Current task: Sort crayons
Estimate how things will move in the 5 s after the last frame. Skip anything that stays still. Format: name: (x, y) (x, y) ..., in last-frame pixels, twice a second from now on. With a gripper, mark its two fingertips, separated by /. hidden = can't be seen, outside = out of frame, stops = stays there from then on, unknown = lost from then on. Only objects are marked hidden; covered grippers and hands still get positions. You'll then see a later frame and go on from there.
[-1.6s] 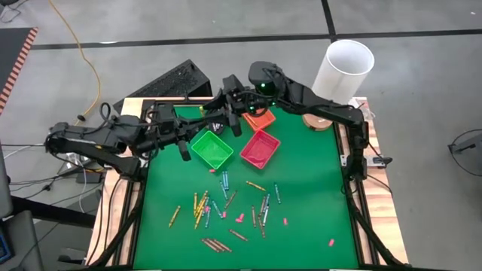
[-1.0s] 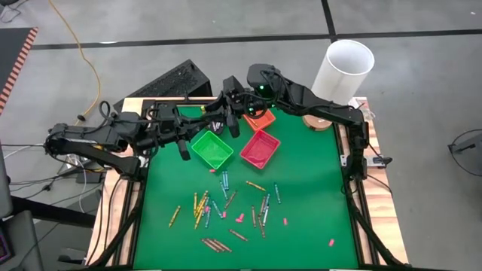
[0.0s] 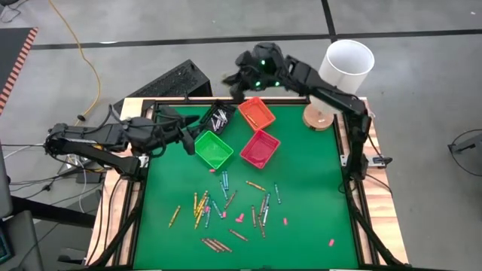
yellow crayon: (225, 80) (234, 91) (243, 103) (252, 114) (252, 116) stops
yellow crayon: (175, 216) (175, 216) (175, 216) (175, 216) (175, 216) hidden hidden hidden hidden (198, 167) (215, 128)
robot's left gripper: (200, 116)/(206, 123) (196, 121)/(203, 127) (192, 126)/(199, 131) (189, 134)/(196, 139) (172, 176)/(178, 181) (170, 207)/(178, 212) (170, 221)/(178, 227) (174, 226)/(174, 227) (180, 220)/(180, 220) (200, 165)/(200, 165) (220, 134)/(220, 135)
robot's right gripper: (227, 80)/(227, 80) (257, 95)/(257, 95) (253, 107)/(253, 107) (252, 108)/(255, 107) (248, 108)/(250, 107) (247, 109)/(250, 107) (246, 112)/(248, 109) (245, 113)/(247, 111) (241, 107)/(243, 105) (243, 94)/(244, 92) (236, 104)/(237, 101)

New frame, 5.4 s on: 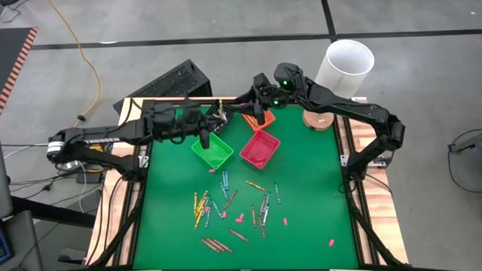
yellow crayon: (221, 109) (230, 106) (233, 105) (235, 101) hidden hidden hidden (254, 117) stops
robot's left gripper: (223, 119)/(223, 119) (232, 117)/(232, 117) (234, 119)/(234, 119) (233, 114)/(234, 115) (228, 114)/(231, 117) (224, 122)/(227, 125) (221, 128)/(224, 130) (189, 170)/(192, 174) (188, 189)/(196, 193) (190, 199)/(200, 202) (191, 204)/(195, 205)
robot's right gripper: (232, 110)/(233, 102) (222, 110)/(224, 101) (221, 108)/(222, 104) (223, 103)/(223, 103) (239, 86)/(239, 86) (252, 110)/(252, 110) (251, 112)/(253, 111) (253, 91)/(256, 89) (259, 82)/(262, 80) stops

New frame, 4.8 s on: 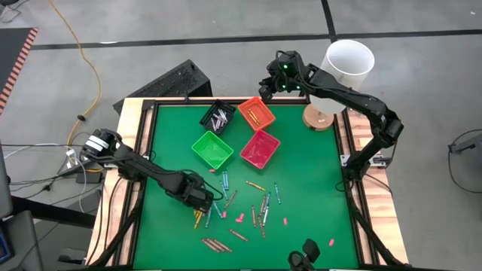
yellow crayon: (195, 205) (200, 191) (204, 178) (215, 139) (222, 117) (223, 113) (226, 113) (229, 112) (229, 109) hidden (259, 113)
robot's left gripper: (191, 203)/(198, 206) (194, 204)/(194, 204) (204, 184)/(205, 185) (214, 131)/(214, 131) (223, 120)/(223, 121) (226, 117)/(226, 117) (230, 116)/(230, 116) (229, 115)/(229, 115) (225, 113)/(229, 118) (218, 119)/(223, 124) (214, 128)/(219, 132)
robot's right gripper: (260, 83)/(262, 81) (260, 85)/(263, 83) (258, 80)/(261, 78) (252, 96)/(253, 91) (229, 118)/(229, 108) (226, 112)/(227, 102) (222, 115)/(223, 106) (224, 107)/(225, 107) (230, 93)/(230, 93) (249, 108)/(249, 107) (250, 115)/(253, 113)

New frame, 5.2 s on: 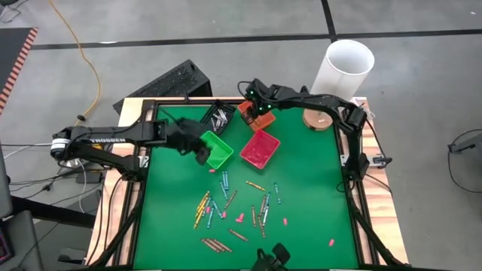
yellow crayon: (203, 201) (203, 201) (203, 201) (201, 200) (196, 198) (196, 198) (196, 198) (197, 196) (207, 165) (218, 134) (218, 109)
robot's left gripper: (207, 144)/(212, 149) (191, 175)/(197, 180) (203, 193)/(209, 197) (199, 193)/(206, 197) (198, 194)/(202, 197) (200, 189)/(205, 192) (200, 191)/(203, 194) (202, 191)/(202, 191) (211, 178)/(211, 178) (220, 129)/(220, 129) (216, 105)/(216, 105)
robot's right gripper: (248, 113)/(253, 110) (245, 94)/(250, 89) (247, 91)/(253, 86) (247, 94)/(252, 89) (247, 96)/(252, 91) (248, 97)/(253, 92) (248, 97)/(253, 91) (248, 97)/(253, 91) (252, 85)/(257, 79) (260, 85)/(262, 78) (236, 109)/(237, 102)

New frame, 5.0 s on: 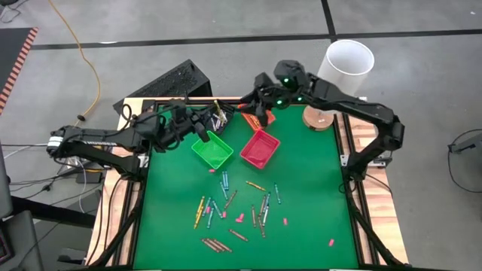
yellow crayon: (218, 109) (219, 109) (219, 109) (229, 101) (239, 93) (248, 101) (254, 116) stops
robot's left gripper: (216, 105)/(216, 105) (217, 104)/(217, 104) (217, 104)/(217, 104) (218, 105)/(218, 105) (216, 105)/(216, 105) (208, 119)/(210, 119) (206, 126)/(209, 128) (197, 167)/(201, 169) (197, 196)/(201, 199) (200, 198)/(205, 201) (200, 202)/(204, 204)
robot's right gripper: (236, 109)/(237, 102) (222, 117)/(223, 111) (220, 118)/(220, 112) (219, 114)/(219, 112) (225, 104)/(225, 104) (253, 105)/(253, 105) (253, 117)/(256, 115) (254, 103)/(259, 99) (264, 86)/(269, 82) stops

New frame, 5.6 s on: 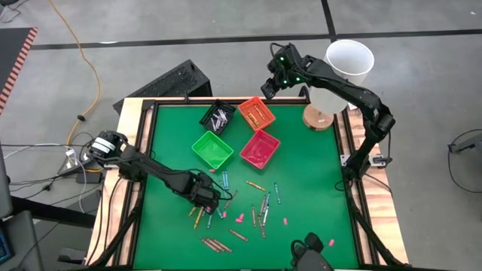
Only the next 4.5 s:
yellow crayon: (196, 207) (207, 166) (218, 125) (225, 100) (225, 100) (225, 98) (225, 96) (246, 81) (253, 111) (254, 115)
robot's left gripper: (203, 199)/(203, 199) (216, 153)/(216, 153) (222, 101)/(223, 101) (222, 89)/(223, 89) (223, 91)/(224, 91) (224, 92)/(224, 93) (224, 93)/(225, 94) (221, 103)/(226, 107) (216, 117)/(221, 121) (212, 129)/(217, 133)
robot's right gripper: (263, 87)/(268, 83) (263, 79)/(266, 75) (258, 93)/(261, 88) (237, 104)/(239, 97) (225, 111)/(227, 103) (222, 108)/(224, 102) (224, 103)/(224, 103) (245, 89)/(245, 89) (253, 113)/(253, 113) (253, 114)/(258, 110)

